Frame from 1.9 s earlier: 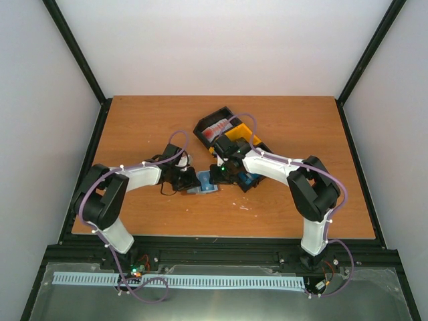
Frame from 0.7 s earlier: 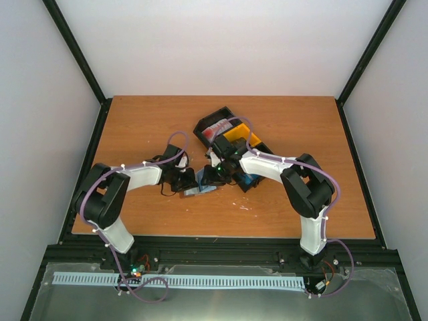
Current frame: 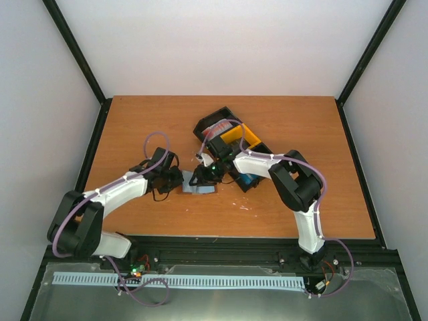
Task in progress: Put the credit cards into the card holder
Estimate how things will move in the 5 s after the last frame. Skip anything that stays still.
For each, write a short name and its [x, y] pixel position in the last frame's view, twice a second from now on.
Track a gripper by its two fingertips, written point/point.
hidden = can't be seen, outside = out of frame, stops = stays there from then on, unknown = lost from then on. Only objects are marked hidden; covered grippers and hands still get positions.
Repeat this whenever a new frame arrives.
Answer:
robot's left gripper: [178, 182]/[181, 180] [170, 177]/[173, 175] [173, 176]/[177, 173] [188, 158]/[197, 154] [199, 152]/[208, 149] [207, 156]/[215, 153] [208, 160]/[214, 157] [210, 161]/[215, 158] stops
robot's right gripper: [190, 185]/[196, 185] [180, 186]/[191, 186] [184, 178]/[195, 177] [227, 129]/[239, 128] [229, 143]/[241, 140] [230, 148]/[243, 144] [228, 153]/[237, 150] [223, 154]/[231, 153] stops

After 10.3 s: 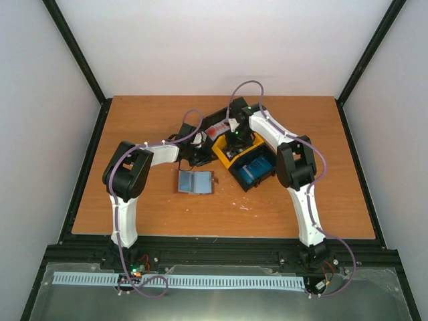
black credit card: [235, 150] [235, 150] [235, 150] [235, 150] [235, 150] [235, 150] [234, 150] [232, 145] [226, 154] [216, 170] [207, 173]
robot's left gripper: [212, 161]/[218, 158] [212, 160]/[218, 158] [212, 160]/[218, 158] [213, 160]/[218, 158] [213, 160]/[218, 157] [213, 160]/[218, 157] [213, 160]/[218, 157] [212, 159]/[219, 156] [202, 151]/[214, 146] [189, 169]/[204, 161] [184, 175]/[193, 170]
robot's right gripper: [228, 151]/[233, 150] [223, 154]/[228, 153] [227, 150]/[234, 149] [229, 152]/[234, 152] [228, 150]/[233, 150] [225, 155]/[229, 155] [225, 156]/[227, 155] [229, 143]/[230, 143] [225, 143]/[226, 143] [220, 167]/[220, 167] [210, 171]/[210, 171]

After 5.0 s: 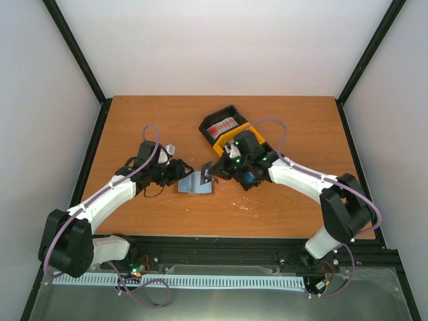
black credit card: [207, 173] [200, 178] [198, 179] [197, 180] [195, 181] [195, 180] [198, 180] [197, 179] [192, 180] [190, 181] [188, 181]
robot's left gripper: [184, 175]/[193, 170] [177, 180]/[183, 178] [178, 185]/[181, 184] stops
robot's right gripper: [209, 172]/[210, 172] [202, 178]/[202, 178] [200, 178]/[200, 178] [200, 180]/[200, 180] [195, 181]/[195, 182] [194, 180]/[195, 181] [199, 180]/[199, 180] [196, 179]/[197, 179] [192, 180]/[194, 181] [192, 178]/[200, 180] [192, 178]/[198, 179]

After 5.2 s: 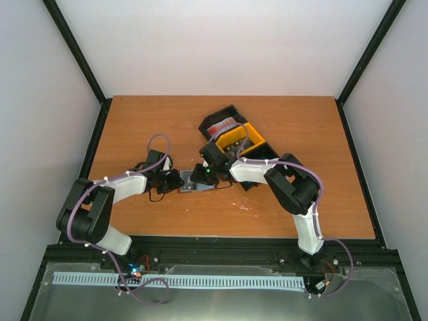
robot's left gripper: [180, 185]/[183, 183] [180, 185]/[184, 183] [177, 186]/[185, 183] [176, 174]/[190, 170] [194, 166]/[207, 164] [208, 172]/[219, 172] [215, 174]/[224, 174] [219, 174]/[226, 174] [222, 173]/[228, 173] stops
robot's right gripper: [191, 179]/[196, 180] [187, 179]/[193, 180] [191, 177]/[198, 179] [231, 142]/[243, 143] [245, 165]/[256, 163] [243, 171]/[253, 169] [243, 171]/[251, 169] [243, 173]/[249, 172] [242, 173]/[247, 172] [239, 171]/[242, 171] [236, 176]/[242, 176]

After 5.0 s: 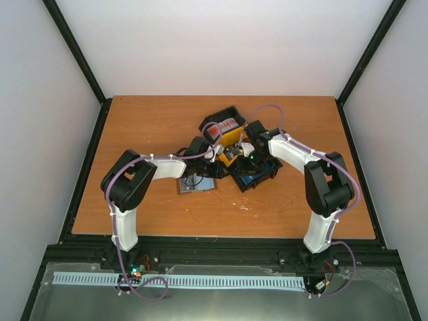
blue credit card: [253, 171] [252, 171] [250, 167] [241, 163] [230, 168] [220, 163] [214, 163] [206, 168] [196, 174] [188, 180] [186, 180]
robot's left gripper: [224, 173]/[230, 173] [224, 173]/[230, 173] [222, 174]/[229, 175] [220, 162]/[228, 162] [199, 159]/[213, 155] [208, 170]/[214, 162] [211, 166]/[212, 164] [204, 169]/[204, 169] [185, 179]/[185, 179] stops
robot's right gripper: [236, 176]/[242, 176] [238, 178]/[244, 178] [244, 170]/[244, 170] [243, 157]/[243, 157] [234, 168]/[234, 168] [223, 159]/[223, 159] [217, 161]/[217, 161] [220, 164]/[226, 168] [207, 184]/[217, 184] [208, 184]/[218, 182] [210, 188]/[218, 186]

